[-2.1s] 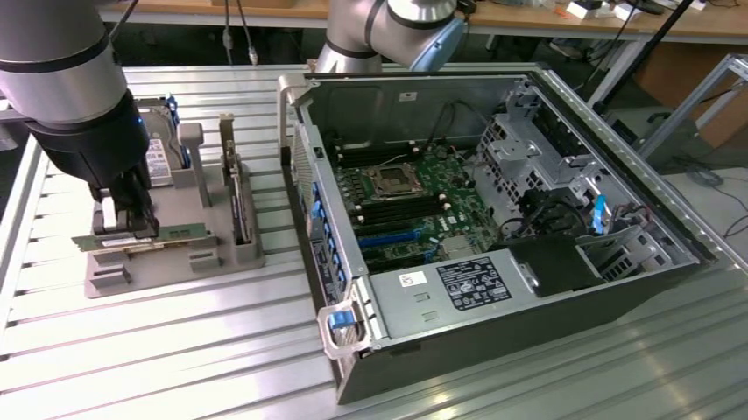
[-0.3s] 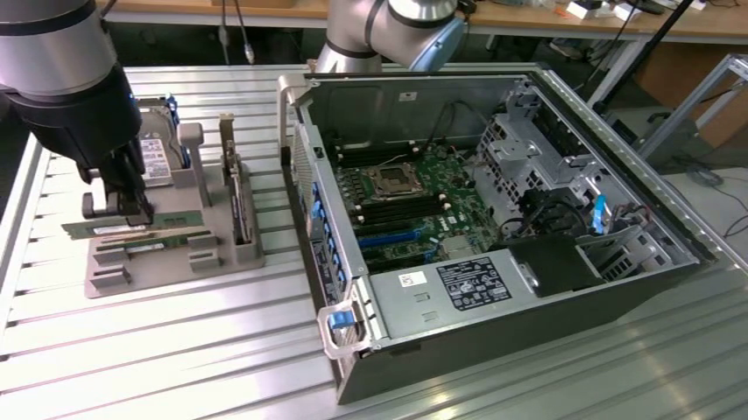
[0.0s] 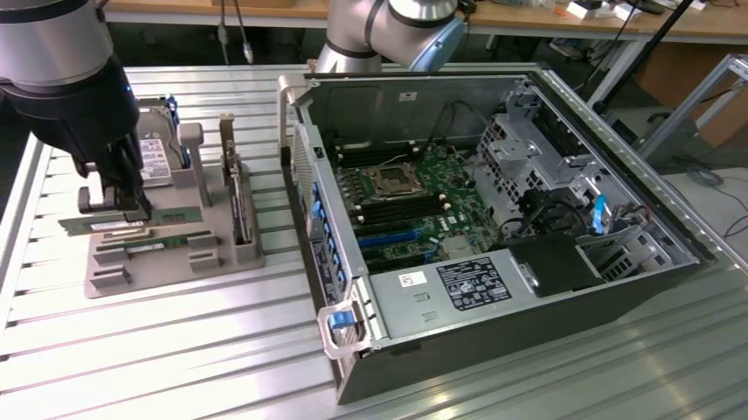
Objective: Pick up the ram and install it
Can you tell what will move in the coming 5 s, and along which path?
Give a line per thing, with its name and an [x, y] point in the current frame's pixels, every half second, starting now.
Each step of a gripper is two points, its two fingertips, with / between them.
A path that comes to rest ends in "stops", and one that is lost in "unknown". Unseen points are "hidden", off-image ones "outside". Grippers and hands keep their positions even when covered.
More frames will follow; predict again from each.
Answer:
green RAM stick: [132, 220] [130, 215] [126, 211] [123, 205] [119, 198] [116, 192] [114, 187] [111, 182] [109, 179] [107, 176] [106, 173]
black robot gripper: [137, 220]/[137, 217] [135, 215]/[135, 211] [132, 210]/[132, 206] [129, 204]/[129, 200] [125, 197]/[125, 193] [123, 191]/[123, 187] [121, 185]/[121, 182] [118, 180]/[118, 176] [117, 177]/[117, 173] [115, 174]/[115, 170] [114, 170]/[114, 167]

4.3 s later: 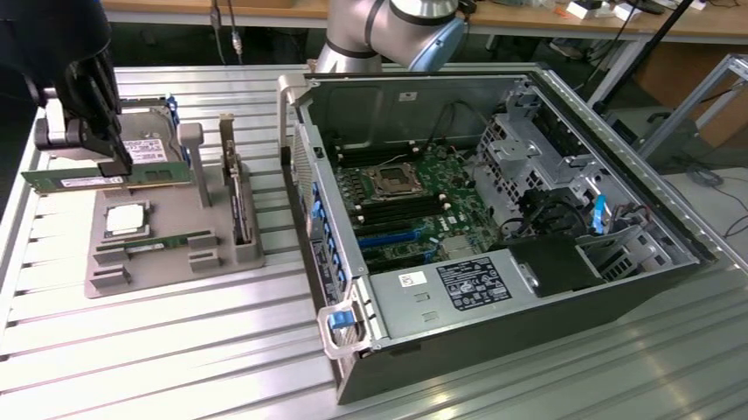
green RAM stick: [107, 177] [106, 174] [105, 170] [103, 167] [111, 165] [124, 164] [136, 162] [144, 161] [149, 160] [154, 160] [159, 160]
black robot gripper: [116, 175]/[116, 171] [114, 172]/[114, 168] [113, 168]/[113, 165] [112, 165]/[112, 161] [119, 163]/[119, 159] [132, 162]/[132, 158] [145, 160]/[145, 157] [153, 160]/[153, 156] [158, 159]/[158, 156] [163, 159]/[163, 155] [168, 159]/[168, 155]

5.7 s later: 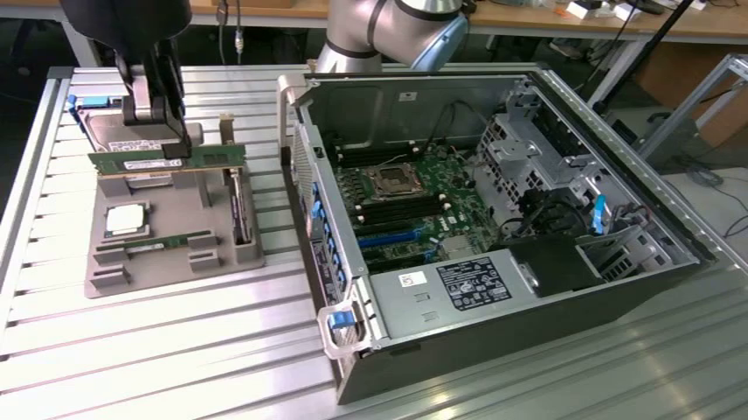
green RAM stick: [168, 160] [179, 158] [190, 157] [203, 156] [216, 155] [229, 154] [243, 153] [257, 152] [271, 151] [286, 150] [300, 149]
black robot gripper: [178, 157]/[178, 154] [188, 157]/[188, 153] [199, 156]/[199, 152] [213, 155]/[213, 151] [226, 154]/[226, 151] [239, 153]/[239, 150] [253, 152]/[253, 149] [267, 151]/[267, 147] [281, 150]/[281, 146] [297, 148]/[297, 145] [311, 147]/[311, 143]

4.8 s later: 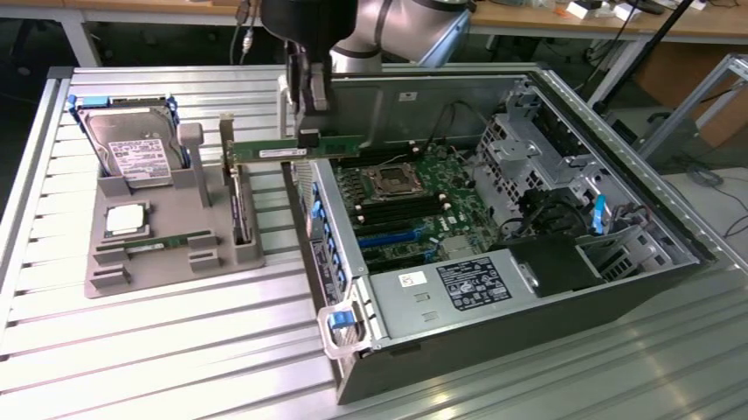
green RAM stick: [296, 149] [307, 149] [317, 148] [327, 147] [337, 146] [346, 145] [356, 145] [367, 144] [377, 143] [385, 142] [392, 141]
black robot gripper: [307, 147]/[307, 144] [317, 146]/[317, 143] [328, 145]/[328, 142] [338, 145]/[338, 141] [347, 144]/[347, 141] [356, 144]/[356, 140] [367, 142]/[367, 139] [378, 141]/[378, 138] [387, 141]/[387, 137] [396, 140]/[396, 136] [404, 140]/[404, 136]

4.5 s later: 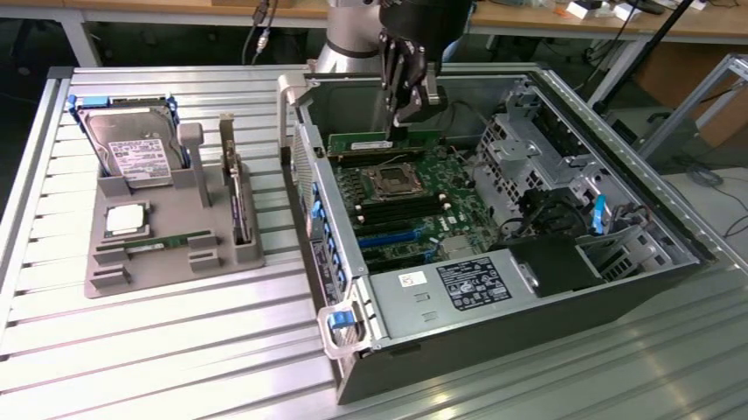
green RAM stick: [385, 142] [392, 141] [400, 141] [408, 140] [418, 140] [426, 139] [432, 139] [436, 139] [445, 138] [453, 138] [462, 137]
black robot gripper: [396, 140]/[396, 136] [404, 140]/[404, 136] [411, 139]/[411, 136] [420, 139]/[420, 135] [431, 138]/[431, 134] [438, 138]/[438, 134] [443, 137]/[443, 134] [448, 136]/[448, 133] [456, 136]/[456, 132] [465, 135]/[464, 132] [473, 135]/[473, 131]

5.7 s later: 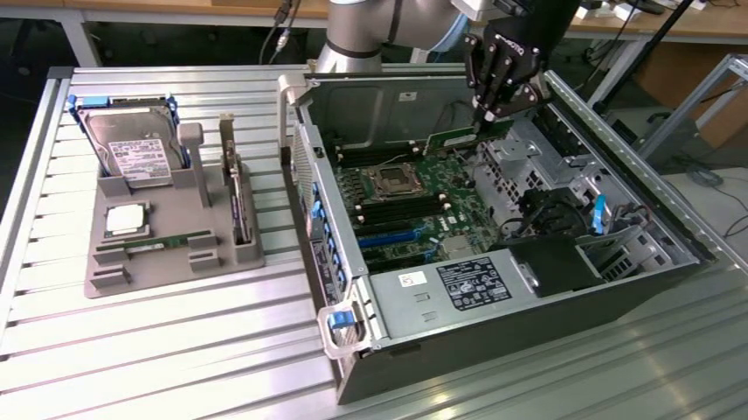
green RAM stick: [469, 136] [468, 137] [464, 136] [458, 134] [456, 136] [455, 138] [453, 139] [451, 141] stops
black robot gripper: [480, 134]/[479, 131] [480, 135]/[479, 132] [476, 134]/[475, 131] [470, 132]/[469, 128] [468, 134]/[467, 130] [466, 135]/[465, 132] [464, 137]/[464, 133] [463, 139]/[463, 136] stops

